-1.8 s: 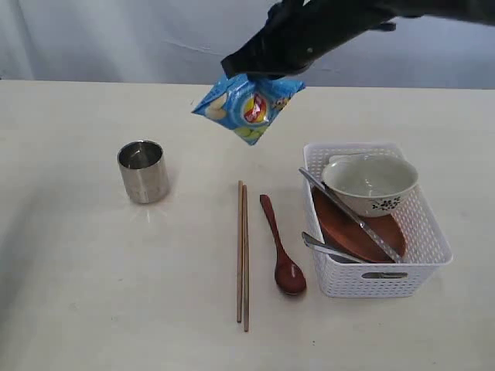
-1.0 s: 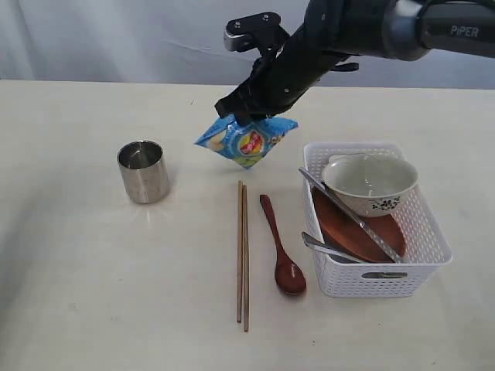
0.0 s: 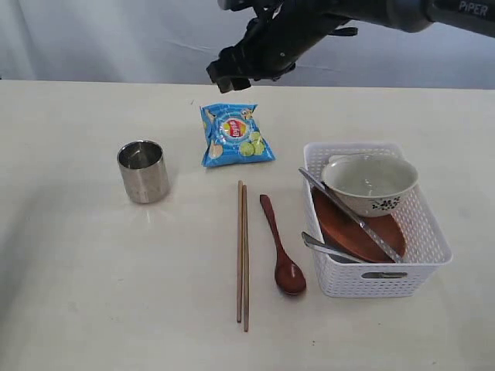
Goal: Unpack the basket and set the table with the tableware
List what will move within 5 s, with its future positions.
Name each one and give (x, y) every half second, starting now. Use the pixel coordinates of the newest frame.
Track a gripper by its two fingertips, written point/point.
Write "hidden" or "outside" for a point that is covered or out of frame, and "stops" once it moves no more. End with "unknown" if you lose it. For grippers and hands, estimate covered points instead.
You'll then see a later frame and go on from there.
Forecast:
white ceramic bowl: (370, 183) (370, 183) (370, 183) (370, 183) (368, 182) (378, 177) (346, 152) (250, 152) (193, 216) (186, 241) (188, 243)
steel table knife: (352, 215) (352, 215) (352, 215) (352, 215) (352, 212) (357, 207) (372, 203) (384, 206) stops
steel fork: (350, 256) (350, 256) (350, 256) (350, 256) (351, 254) (350, 246) (348, 236) stops
white plastic basket: (374, 220) (374, 220) (374, 220) (374, 220) (375, 219) (379, 215) (384, 212) stops
brown round plate: (358, 223) (358, 223) (358, 223) (358, 223) (358, 221) (363, 216) (371, 210) stops
robot's right gripper: (222, 25)/(256, 12) outside (342, 47)/(375, 32) (370, 138)/(391, 100) (383, 148)/(397, 108) (383, 140)/(384, 137) (356, 81)/(357, 77) (219, 123)/(219, 119) (187, 191)/(188, 187) (179, 207)/(180, 203) (179, 210)/(180, 206)

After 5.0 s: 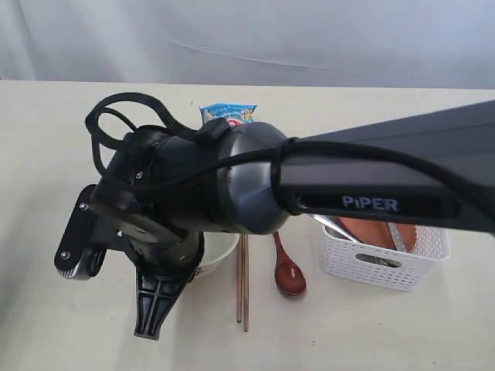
steel table knife: (384, 206) (384, 206) (384, 206) (384, 206) (384, 206) (389, 201) (395, 196) (401, 183) (361, 156) (285, 151) (243, 139)
robot's left gripper: outside outside outside outside outside outside outside outside outside outside (63, 29)/(69, 27)
robot's right gripper: (179, 210)/(180, 206) (174, 236)/(184, 200) (185, 119)/(208, 81) (391, 38)/(428, 32) (374, 122)/(405, 118) (365, 132)/(394, 128) (370, 136)/(378, 135) (384, 79)/(393, 78) (348, 51)/(358, 49) (264, 58)/(274, 56) (220, 28)/(231, 27)

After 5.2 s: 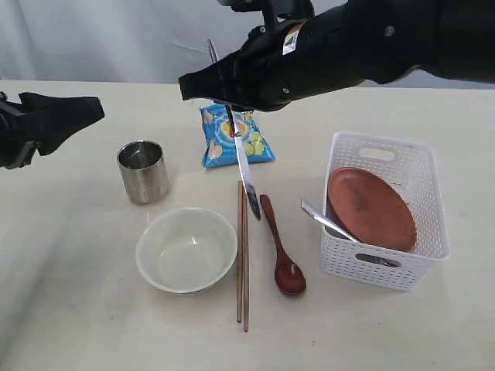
steel table knife: (236, 131) (214, 158) (115, 232) (89, 251) (83, 278) stops
robot's left gripper: (67, 40)/(86, 35) (43, 48)/(68, 41) outside outside outside stops
robot's right gripper: (218, 27)/(229, 26) (195, 53)/(207, 53) (97, 130)/(110, 129) (83, 148)/(96, 148) (88, 185)/(100, 185) (89, 180)/(100, 182) (90, 183)/(101, 184) (90, 183)/(100, 184) (68, 169)/(104, 175) (82, 116)/(125, 109) (240, 13)/outside

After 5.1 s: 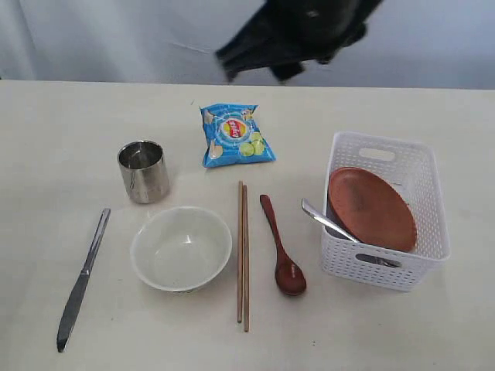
steel fork: (348, 236) (348, 236) (348, 236) (348, 236) (346, 217) (344, 195) (336, 166) (304, 128) (278, 127) (246, 126) (224, 139)
brown round plate: (371, 209) (371, 209) (371, 209) (371, 209) (373, 203) (374, 195) stops
robot's left gripper: outside outside outside outside outside outside outside outside (24, 12)/(24, 12) (35, 16)/(58, 24) (61, 13)/(85, 27)
robot's right gripper: (294, 10)/outside (347, 165)/(363, 118) (313, 153)/(327, 113) (307, 166)/(319, 128) (310, 155)/(314, 143) (310, 110)/(311, 108) (309, 78)/(310, 76) (291, 17)/(292, 16) outside (226, 3)/(228, 2) (205, 24)/(207, 22)

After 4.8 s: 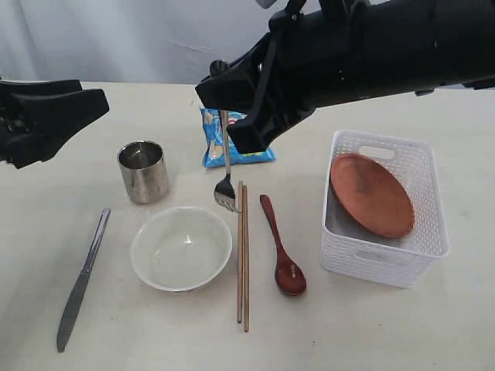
steel fork: (224, 139) (224, 139) (217, 131) (206, 116) (197, 101) (192, 85) (172, 95) (154, 105) (151, 108) (144, 121) (105, 154)
robot's left gripper: (61, 14)/(85, 27) (60, 12)/(84, 25) (59, 10)/(85, 27) (53, 7)/(85, 33) outside/(105, 35) outside/(187, 35) outside/(192, 41) (162, 14)/(165, 17) (162, 12)/(164, 14) (159, 30)/(160, 31) (155, 78)/(155, 78)
robot's right gripper: (207, 23)/(208, 21) (205, 24)/(207, 22) outside outside outside outside outside outside outside outside outside

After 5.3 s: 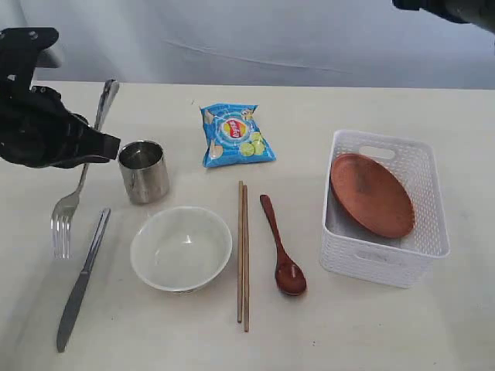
steel fork: (82, 174) (96, 239) (85, 269) (94, 275) (104, 278) (114, 281) (120, 283) stops
robot's left gripper: (111, 90)/(111, 90) (118, 154)/(118, 154) (118, 185)/(118, 185) (135, 195)/(136, 195) (148, 202)/(148, 202) (142, 199)/(144, 199) (132, 195)/(152, 190) (112, 172)/(133, 176) (119, 192)/(140, 205) (130, 194)/(151, 208) (133, 198)/(154, 212)

